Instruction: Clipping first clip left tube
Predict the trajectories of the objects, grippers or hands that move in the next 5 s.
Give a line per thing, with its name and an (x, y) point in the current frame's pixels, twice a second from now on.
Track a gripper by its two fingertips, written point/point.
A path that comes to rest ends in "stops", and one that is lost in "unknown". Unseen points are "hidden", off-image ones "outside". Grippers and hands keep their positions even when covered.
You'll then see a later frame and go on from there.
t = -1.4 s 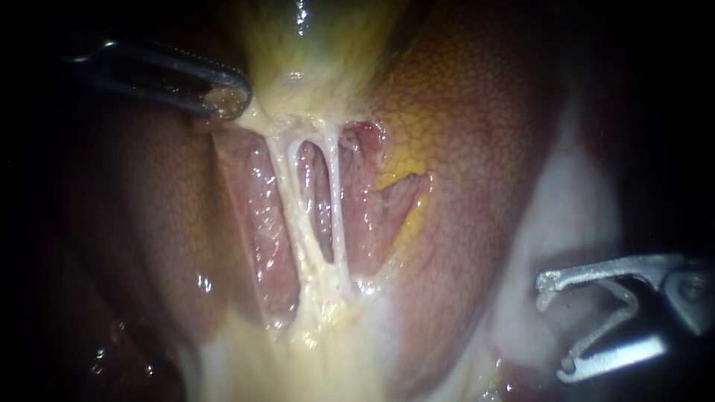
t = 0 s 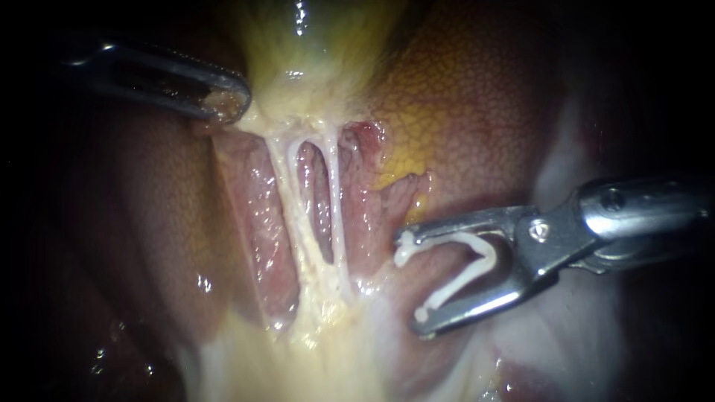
white surgical clip: (445, 269) (405, 251) (383, 241) (376, 240) (374, 243) (371, 248) (360, 252) (350, 238) (327, 250) (315, 280) (310, 294)
right gripper: (397, 236)/(414, 329) (357, 220)/(374, 310) (337, 215)/(352, 299) (332, 217)/(346, 296) (331, 220)/(346, 300) (328, 224)/(345, 305) (319, 228)/(338, 305) (310, 216)/(329, 289) (280, 235)/(309, 303) (264, 265)/(299, 340) (258, 288)/(285, 347)

